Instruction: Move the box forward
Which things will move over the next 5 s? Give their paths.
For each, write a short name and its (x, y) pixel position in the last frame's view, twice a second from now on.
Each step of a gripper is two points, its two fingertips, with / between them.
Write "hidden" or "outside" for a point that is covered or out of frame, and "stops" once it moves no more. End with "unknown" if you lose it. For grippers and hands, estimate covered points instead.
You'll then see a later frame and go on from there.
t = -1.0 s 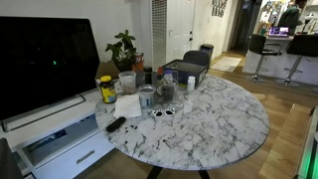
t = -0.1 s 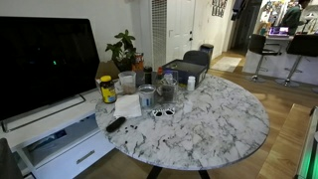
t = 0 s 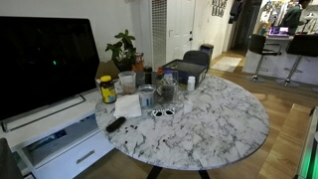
dark blue open box: (184, 74) (184, 74) (184, 74) (184, 74) (184, 74) (184, 74) (184, 74) (185, 74) (187, 74) (188, 74) (192, 74)
gripper: (235, 21)/(231, 24) (222, 33)/(219, 37) (216, 43)/(212, 47) (215, 43)/(211, 47) (209, 48)/(206, 52) (206, 55)/(202, 59) (206, 60)/(202, 64) (206, 64)/(201, 67) (207, 69)/(205, 70) (210, 71)/(210, 71) (215, 71)/(214, 71)

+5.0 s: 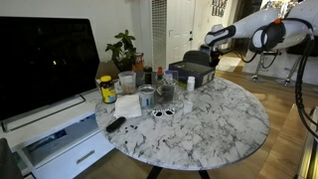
dark blue open box: (192, 74) (196, 74) (197, 75) (197, 75) (198, 75) (200, 76) (204, 76) (208, 77) (211, 78) stops
gripper: (215, 71)/(214, 71) (219, 71)/(219, 71) (219, 71)/(219, 71) (219, 71)/(219, 71) (219, 71)/(219, 71) (221, 71)/(221, 71) (223, 71)/(223, 71) (223, 71)/(224, 71) (223, 71)/(225, 72) (221, 69)/(225, 72) (225, 63)/(227, 65)

